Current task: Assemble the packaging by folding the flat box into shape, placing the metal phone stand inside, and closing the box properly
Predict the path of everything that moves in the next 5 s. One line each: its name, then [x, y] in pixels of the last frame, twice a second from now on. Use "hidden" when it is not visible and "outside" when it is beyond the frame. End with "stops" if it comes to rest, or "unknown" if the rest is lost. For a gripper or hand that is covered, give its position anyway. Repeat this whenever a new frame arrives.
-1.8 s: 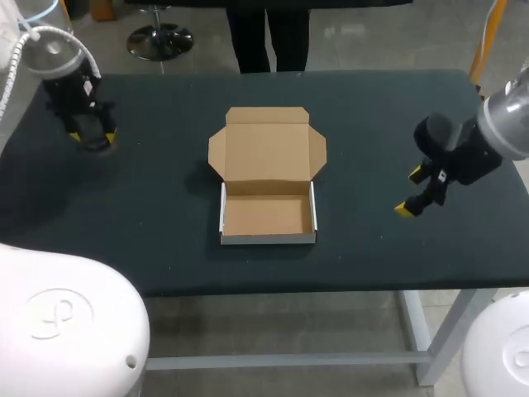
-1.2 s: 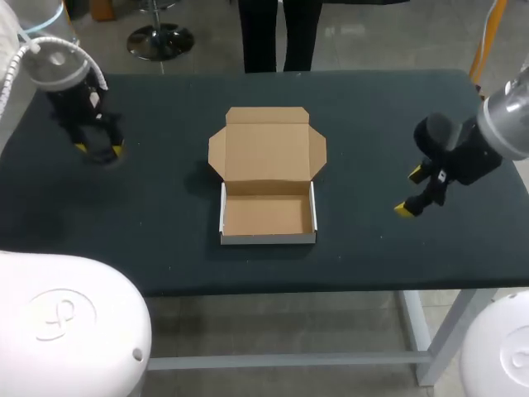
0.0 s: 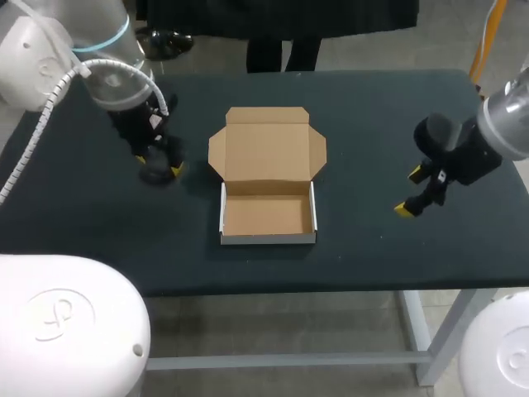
dark metal phone stand: [160, 166] [185, 176] [209, 183] [234, 190] [257, 198] [271, 208] [274, 214] stops
robot's left gripper: [162, 163] [188, 172] [211, 178] [235, 186] [260, 193] [273, 203] [275, 210] [272, 208] [266, 199] [265, 198] [259, 196]

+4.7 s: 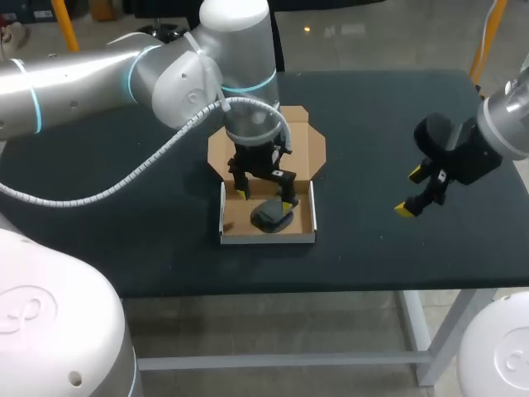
cardboard mailer box: [267, 173] [267, 173] [267, 173] [269, 176] [270, 185] [268, 191] stops
dark metal phone stand: [273, 215] [273, 215] [273, 215] [273, 219] [274, 228] stops
robot's left gripper: [265, 198] [259, 199] [264, 218] [266, 235] [268, 248] [268, 251] [267, 218] [224, 188] [208, 184] [192, 171] [188, 164]
robot's right gripper: [411, 192] [411, 192] [411, 192] [411, 192] [411, 192] [411, 192] [411, 192] [411, 192] [411, 192] [399, 170] [380, 148]

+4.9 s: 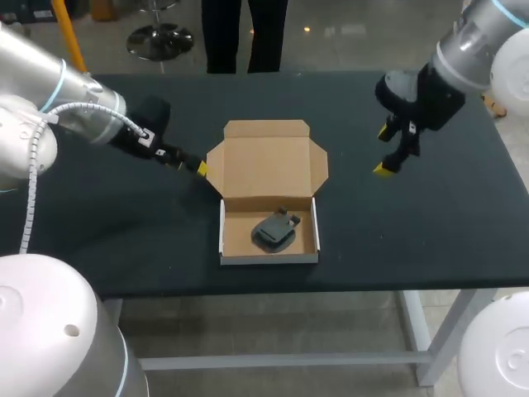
robot's left gripper: [188, 165] [191, 163] [206, 162] [218, 165] [224, 165] [227, 167] [227, 170] [227, 170] [228, 170] [227, 174] [226, 174]
robot's right gripper: [384, 151] [365, 140] [350, 132] [340, 131] [334, 129] [330, 127] [327, 127] [326, 127] [326, 128] [324, 128] [325, 117]

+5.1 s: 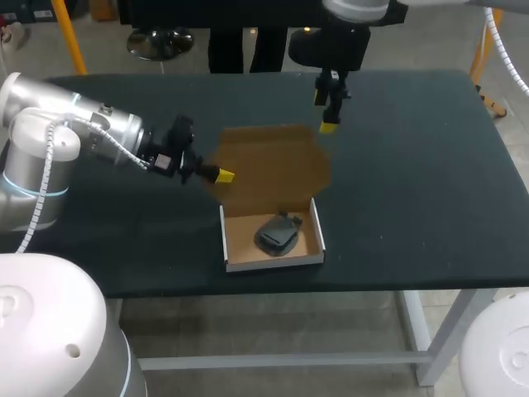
cardboard mailer box: [270, 197] [269, 202] [269, 209] stops
robot's right gripper: [323, 113] [318, 110] [313, 110] [311, 111] [310, 108] [295, 106] [284, 119] [280, 133] [275, 141] [273, 149] [271, 154]

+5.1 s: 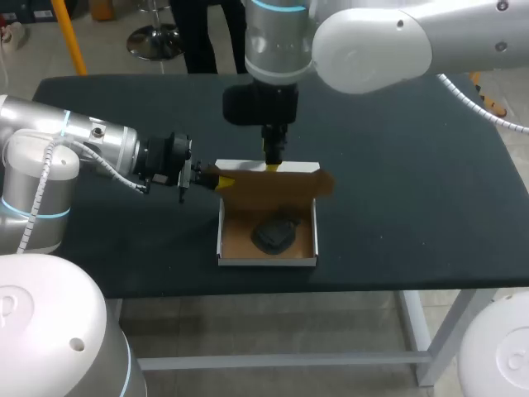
robot's right gripper: [271, 154] [271, 156] [271, 158] [270, 160] [268, 162] [265, 164] [262, 162] [268, 138] [284, 117] [295, 121] [303, 117]

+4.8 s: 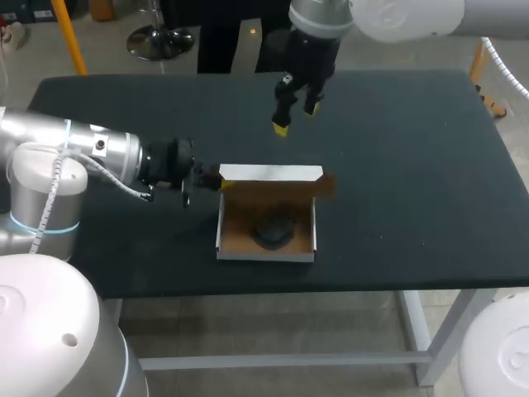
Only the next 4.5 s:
cardboard mailer box: [269, 212] [269, 216] [269, 219] [269, 221] [268, 223] [267, 223] [266, 223] stops
robot's left gripper: [229, 179] [227, 185] [228, 189] [225, 189] [225, 195] [225, 199] [224, 203] stops
robot's right gripper: [298, 118] [310, 122] [316, 128] [321, 135] [328, 145] [331, 157] [327, 179] [321, 195] [319, 202] [318, 205]

